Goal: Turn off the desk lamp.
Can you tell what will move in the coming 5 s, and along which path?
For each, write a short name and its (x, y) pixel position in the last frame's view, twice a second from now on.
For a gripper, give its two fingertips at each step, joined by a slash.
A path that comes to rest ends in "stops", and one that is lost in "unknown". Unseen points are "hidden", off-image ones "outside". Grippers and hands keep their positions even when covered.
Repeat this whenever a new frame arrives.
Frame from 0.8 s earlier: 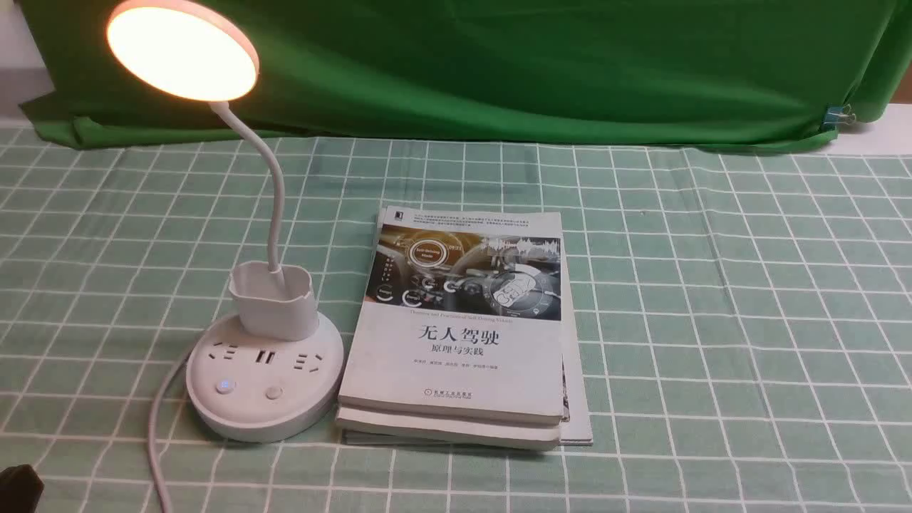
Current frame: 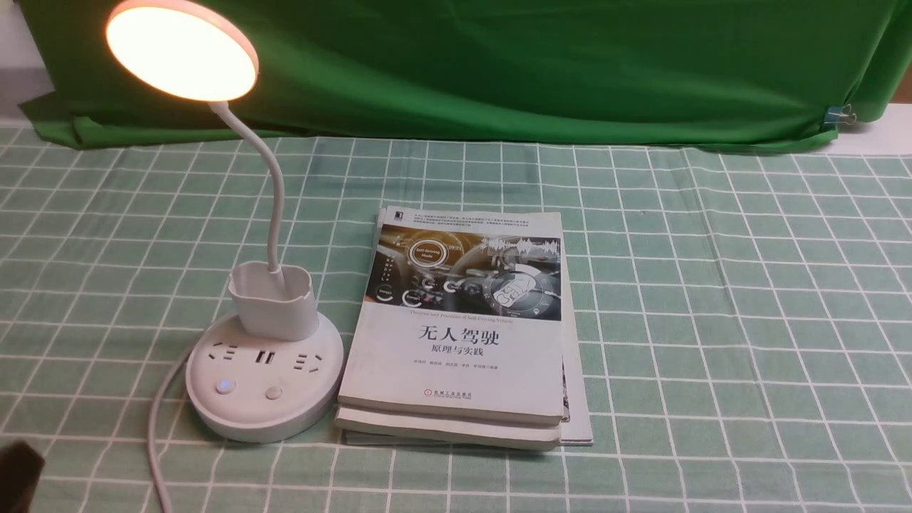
robot's left gripper: (32, 447)/(32, 447) outside (123, 406)/(123, 406) (255, 384)/(255, 384) (293, 355)/(293, 355) (292, 370)/(292, 370) (288, 375)/(288, 375) (287, 387)/(287, 387) (282, 363)/(282, 363) (287, 385)/(288, 385) (278, 337)/(279, 337)

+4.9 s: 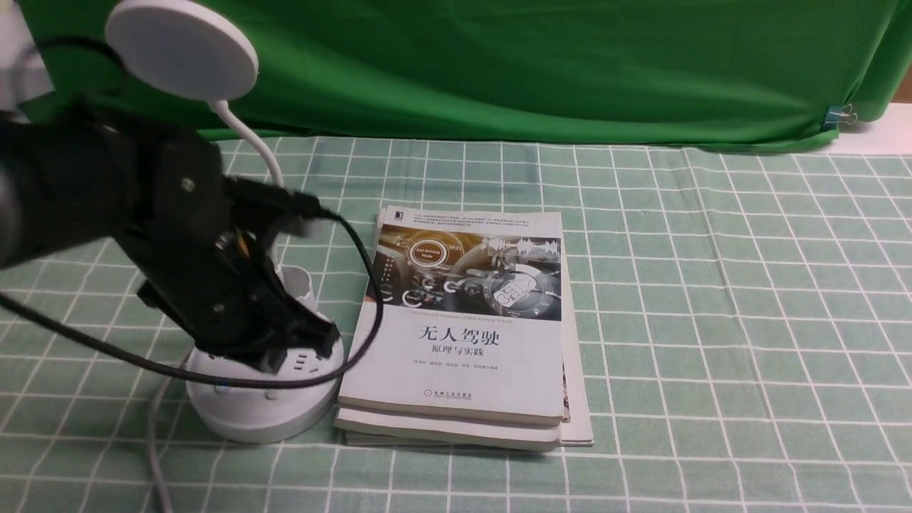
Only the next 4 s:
robot's left gripper: (286, 351)/(286, 351) (208, 325)/(208, 325) (128, 391)/(128, 391) (131, 396)/(131, 396) (83, 431)/(83, 431) (52, 465)/(53, 465) stops

